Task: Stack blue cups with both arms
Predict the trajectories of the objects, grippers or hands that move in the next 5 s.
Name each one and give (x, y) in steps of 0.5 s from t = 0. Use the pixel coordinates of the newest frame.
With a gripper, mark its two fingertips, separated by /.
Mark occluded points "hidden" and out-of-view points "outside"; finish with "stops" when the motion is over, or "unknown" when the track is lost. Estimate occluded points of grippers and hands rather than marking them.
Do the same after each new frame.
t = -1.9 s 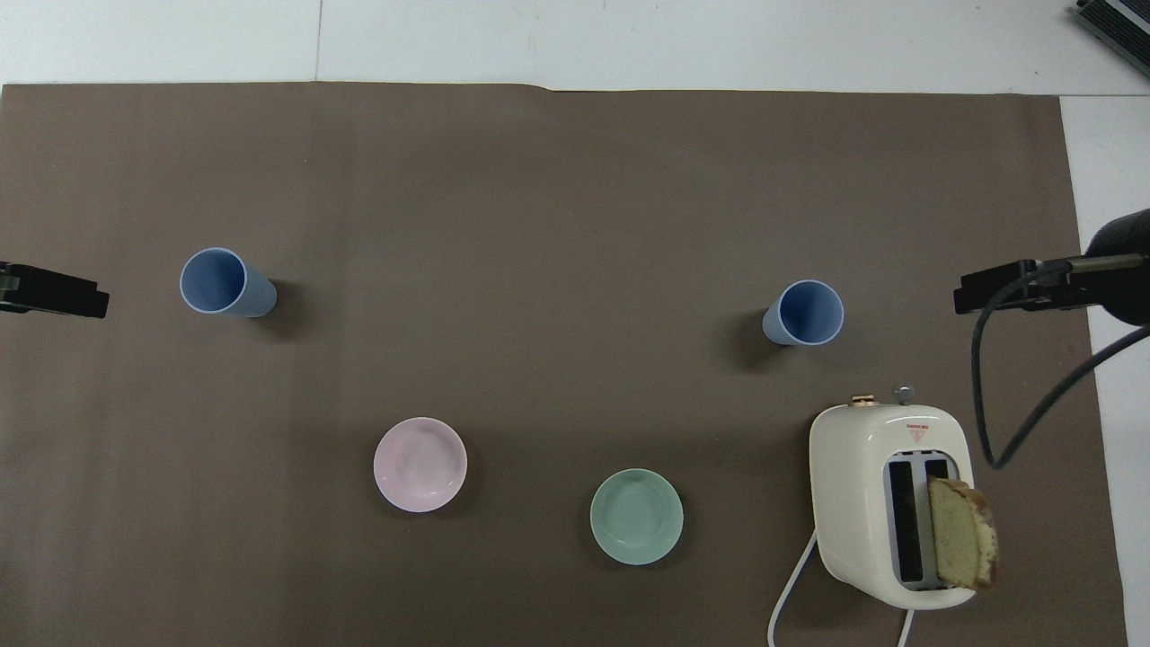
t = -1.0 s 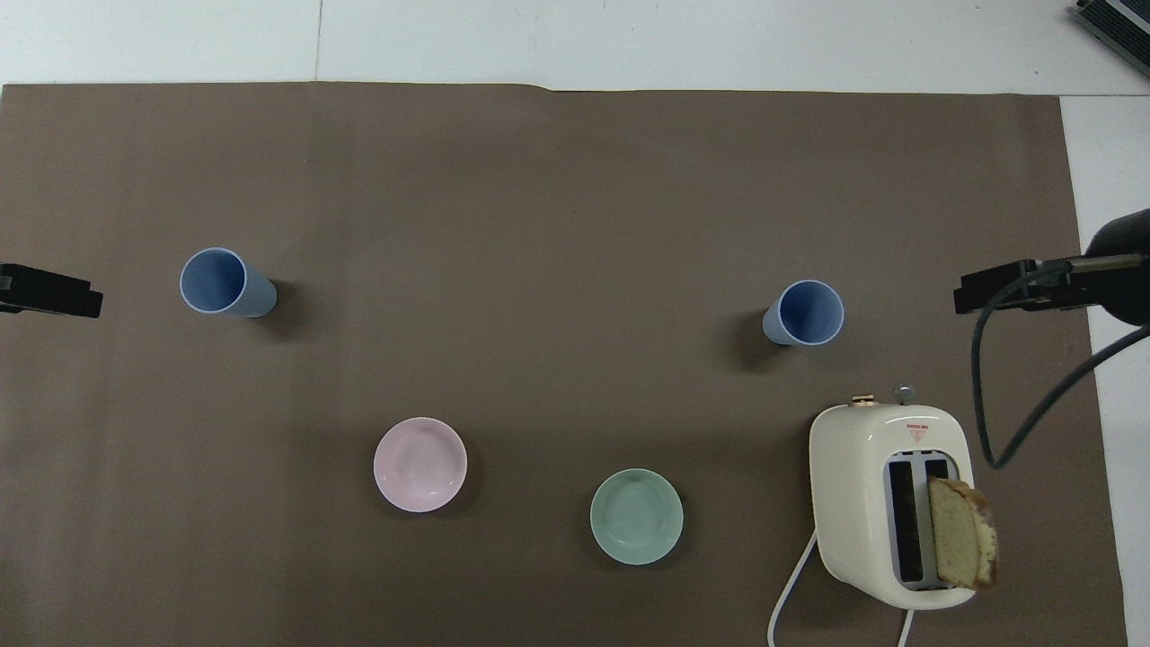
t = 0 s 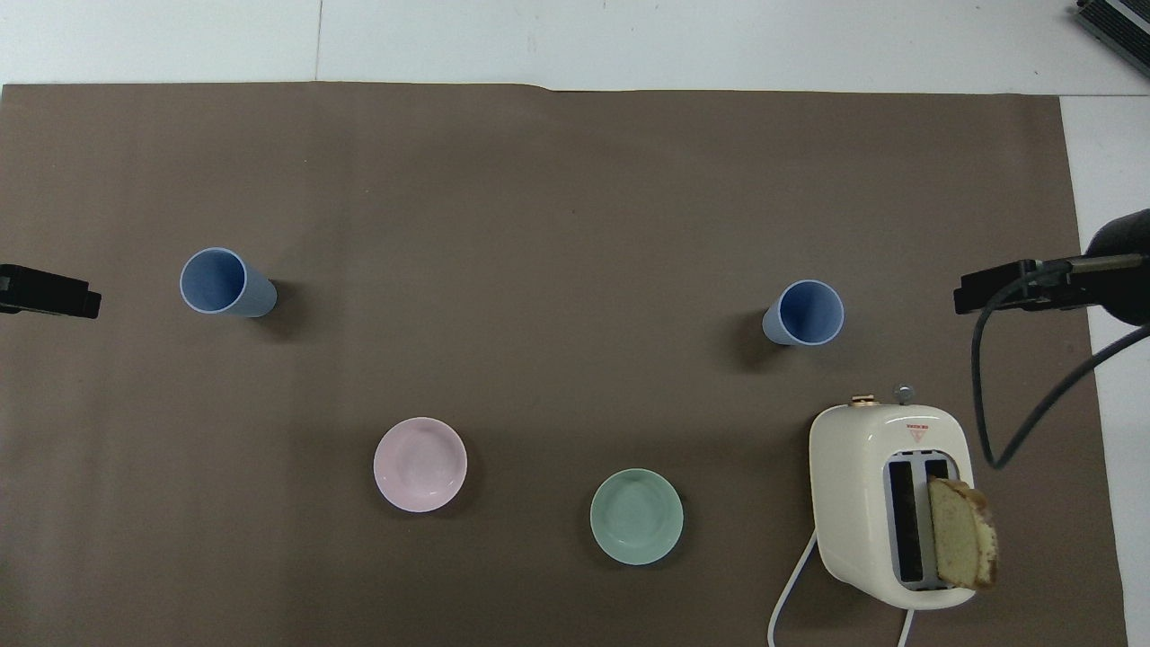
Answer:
robot's left gripper: (86, 303)/outside (86, 303)/outside (86, 303)/outside (86, 303)/outside (87, 304)/outside (86, 304)/outside (119, 296)/(26, 290) (161, 288)/(79, 281) (198, 275)/(124, 268) (214, 274)/(145, 268) (225, 285)/(161, 280)

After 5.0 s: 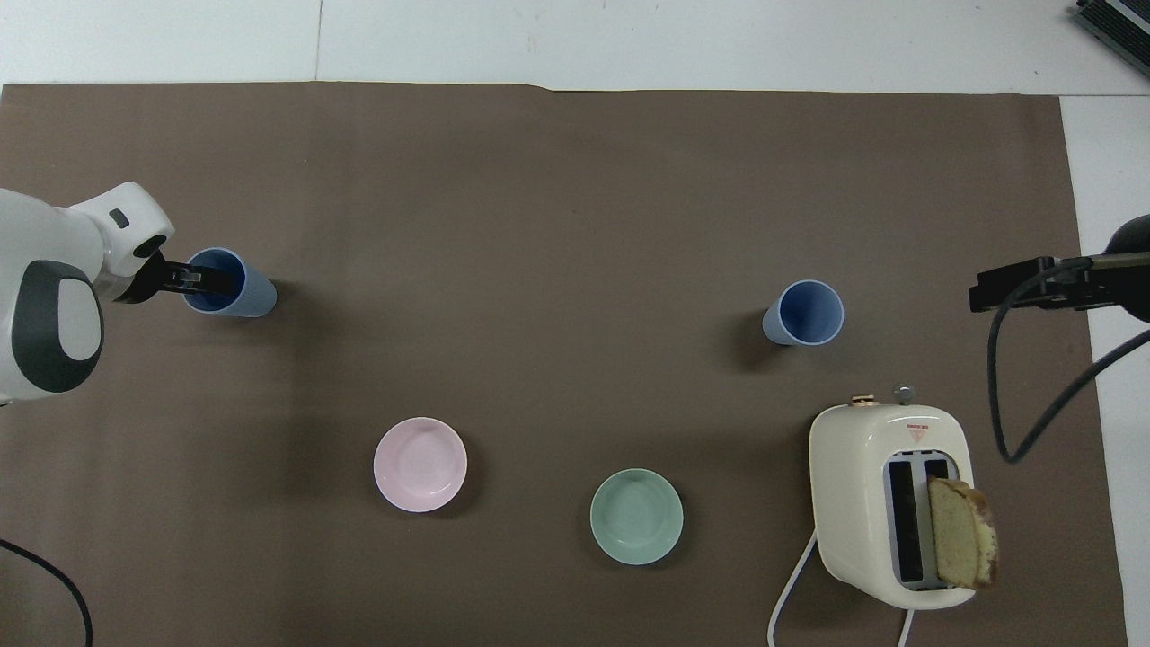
blue cup: (226, 284) (229, 286) (240, 281) (368, 279) (484, 299) (525, 318) stops
robot's left gripper: (225, 285)/(162, 280) (206, 283)/(203, 283) (214, 279)/(212, 279) (343, 275)/(340, 275) (463, 302)/(461, 303) (499, 320)/(496, 321) (512, 308)/(471, 312) (415, 284)/(341, 287) (246, 266)/(161, 259) (136, 257)/(38, 249) (128, 261)/(30, 253)
robot's right gripper: (1076, 298)/(978, 300) (1076, 298)/(978, 300) (1077, 298)/(979, 299) (1079, 298)/(981, 299) (1084, 299)/(986, 299) (1084, 299)/(986, 299) (1083, 299)/(985, 299) (1052, 292)/(959, 293) (956, 287)/(877, 290) (890, 292)/(821, 297) (865, 307)/(801, 312)

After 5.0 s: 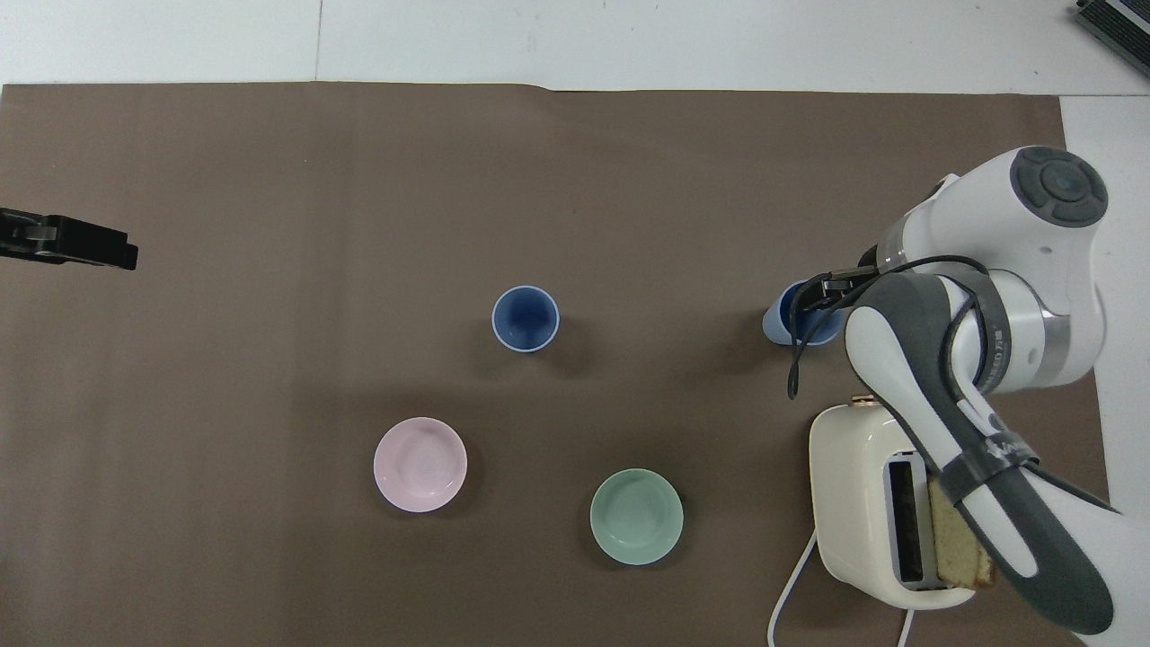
blue cup: (805, 315) (802, 315) (803, 308) (804, 284) (735, 257) (618, 261) (574, 281) (528, 299) (521, 308) stops
robot's left gripper: (127, 260)/(29, 252) (141, 288)/(45, 280) (137, 290)/(39, 281) (132, 293)/(34, 283) (133, 295)/(35, 285) (126, 307)/(26, 297) stops
robot's right gripper: (866, 307)/(801, 312) (840, 312)/(813, 314) (832, 304)/(830, 304) (838, 266)/(835, 266) (739, 256)/(736, 256) (659, 264)/(656, 264) (579, 300)/(576, 300) (562, 304)/(558, 304) stops

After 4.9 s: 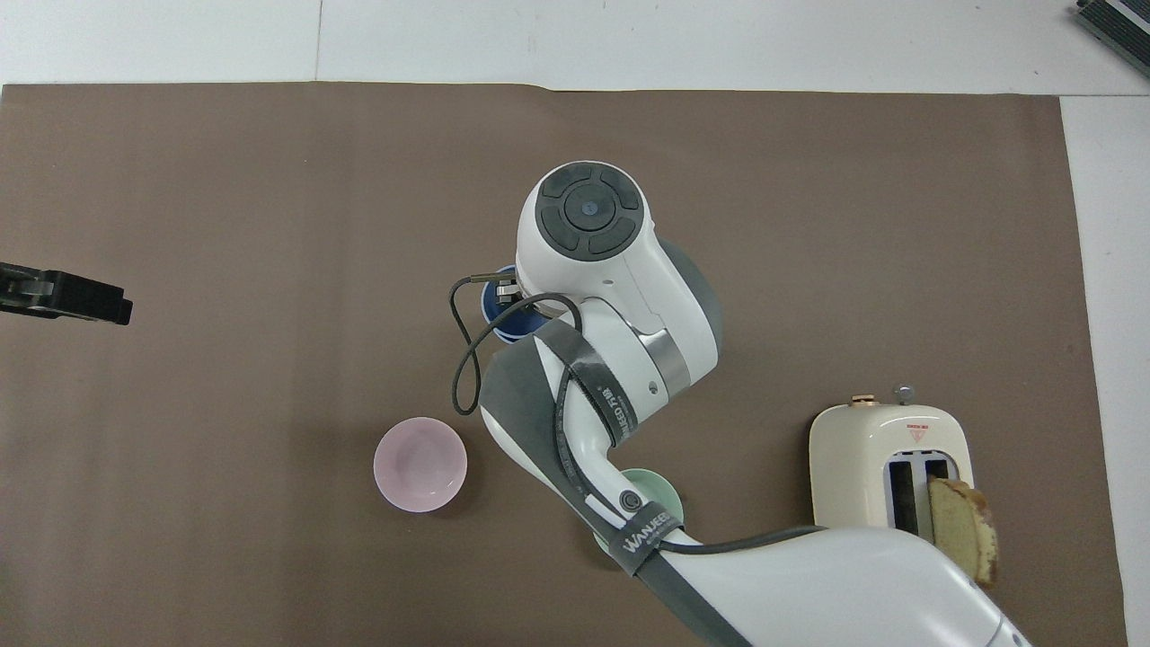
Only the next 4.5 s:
robot's right gripper: (555, 306)/(552, 306) (559, 312)/(548, 312) (580, 315)/(518, 316) (667, 289)/(587, 292) (817, 248)/(729, 255) (930, 223)/(836, 229) (1019, 228)/(920, 231) (1031, 268)/(934, 266) (1041, 282)/(945, 279) (1040, 274)/(944, 271)

